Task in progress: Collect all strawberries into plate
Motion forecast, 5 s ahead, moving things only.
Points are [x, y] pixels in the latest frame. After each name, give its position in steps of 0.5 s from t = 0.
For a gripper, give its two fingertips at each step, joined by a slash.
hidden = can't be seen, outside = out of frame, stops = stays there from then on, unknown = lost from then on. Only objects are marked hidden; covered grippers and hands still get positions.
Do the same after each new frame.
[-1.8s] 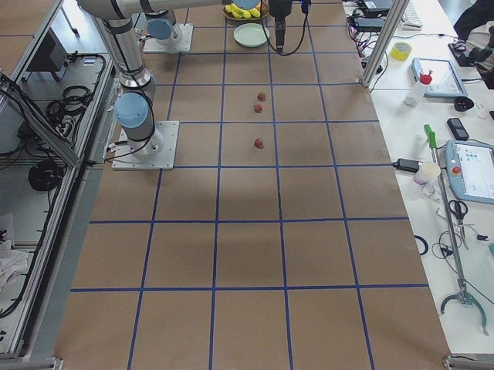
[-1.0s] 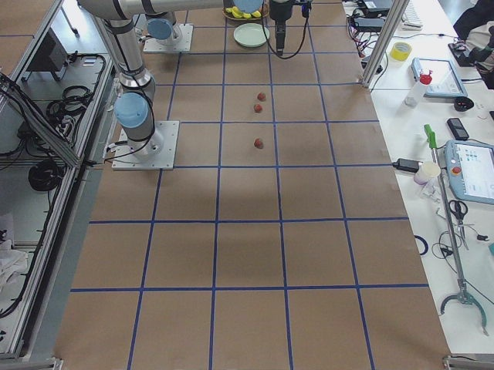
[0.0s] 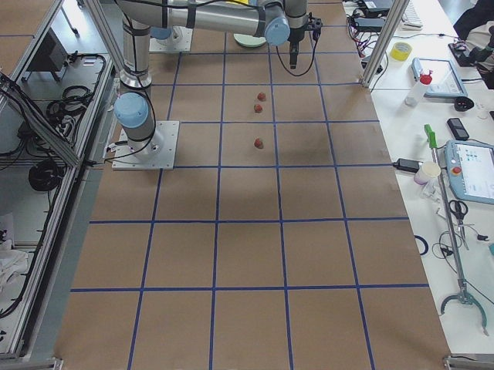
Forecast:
red strawberry: [262, 96] [262, 96] [262, 96] [262, 95] [263, 95] [262, 92] [259, 84] [256, 76] [253, 69] hidden hidden
robot's right gripper: [294, 53]/[293, 68] [280, 76]/[278, 90] [271, 87]/[269, 99] [262, 89]/[262, 100] [260, 93]/[260, 99] [264, 84]/[263, 89] [256, 65]/[256, 69] [252, 64]/[251, 70] [258, 60]/[258, 71] [266, 80]/[266, 91] [258, 97]/[259, 107]

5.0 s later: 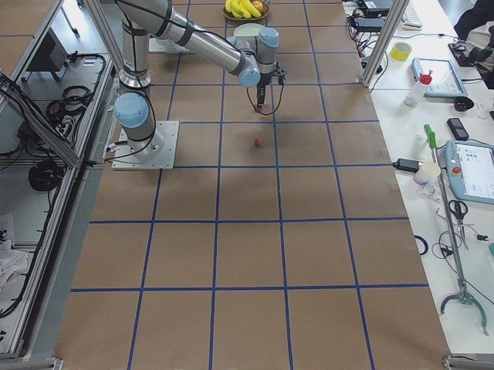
red strawberry: [258, 109] [258, 109] [258, 109] [259, 96] [258, 86] [255, 80] [253, 75] hidden hidden hidden hidden
robot's right gripper: [258, 97]/[259, 107] [256, 103]/[257, 111] [257, 105]/[257, 110] [260, 95]/[260, 99] [257, 75]/[256, 80] [253, 69]/[252, 74] [253, 64]/[252, 76] [261, 72]/[260, 86] [267, 101]/[268, 116] [267, 121]/[269, 137] [261, 131]/[263, 146]

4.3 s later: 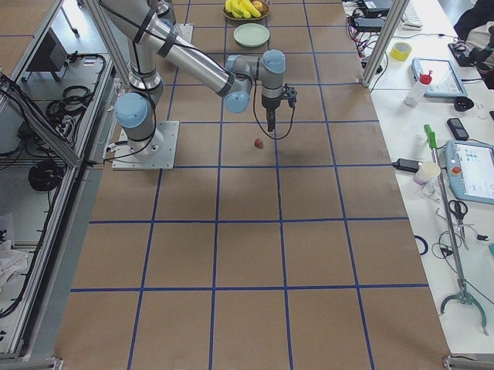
red strawberry: [259, 143] [259, 143] [259, 143] [260, 141] [262, 136] [264, 114] [267, 91] [269, 70] [264, 73] stops
robot's right gripper: [269, 115]/[270, 130] [263, 128]/[265, 143] [258, 133]/[260, 147] [257, 139]/[258, 148] [261, 132]/[261, 138] [268, 97]/[267, 102] [275, 70]/[273, 75] [268, 66]/[266, 72] [262, 67]/[260, 72] [265, 58]/[261, 72] [276, 55]/[272, 70]

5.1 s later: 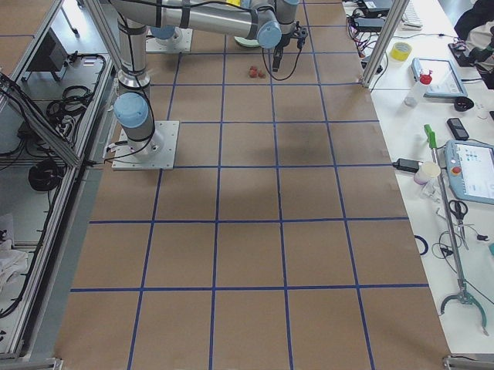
robot's left gripper: outside outside/[269, 7] [270, 20]/[272, 29] [274, 41]/[273, 50] [270, 57]/[268, 66] [263, 66]/[261, 74] [263, 71]/[262, 74] [273, 63]/[272, 66] [277, 36]/[277, 38] [267, 21]/[266, 24] [259, 23]/[258, 26]
robot's right gripper: [277, 55]/[274, 70] [279, 54]/[281, 69] [278, 46]/[282, 60] [277, 39]/[278, 53] [274, 41]/[275, 56] stops

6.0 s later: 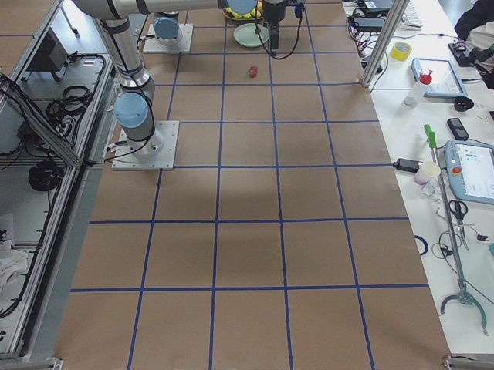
red strawberry: [253, 69] [253, 69] [253, 69] [253, 69] [253, 69] [253, 69] [253, 69] [255, 57] [257, 43] [258, 30] [257, 32]
robot's left gripper: [264, 17]/[264, 26] [268, 29]/[269, 38] [264, 48]/[264, 57] [256, 56]/[257, 65] [253, 59]/[253, 67] [252, 62]/[252, 68] [253, 64]/[253, 67] [258, 57]/[258, 60] [267, 30]/[267, 33] [260, 23]/[260, 26] [256, 25]/[256, 28]

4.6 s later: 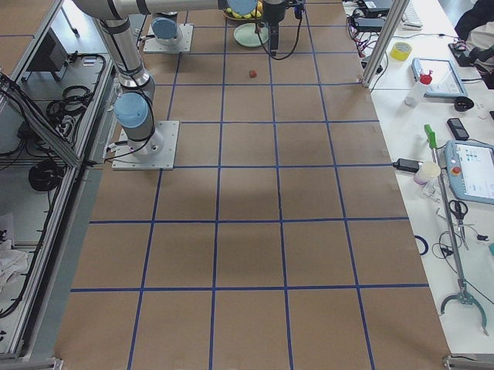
red strawberry: [252, 74] [252, 74] [252, 74] [252, 74] [252, 74] [252, 74] [252, 74] [252, 74] [254, 73] [255, 57] [257, 41]
robot's left gripper: [259, 23]/[259, 26] [256, 24]/[256, 28] [259, 18]/[259, 28] [264, 21]/[265, 30] [266, 36]/[268, 45] [260, 53]/[263, 62] [253, 64]/[256, 74] [251, 67]/[254, 75] [252, 72]/[253, 75] [267, 53]/[268, 56] [270, 26]/[271, 30]

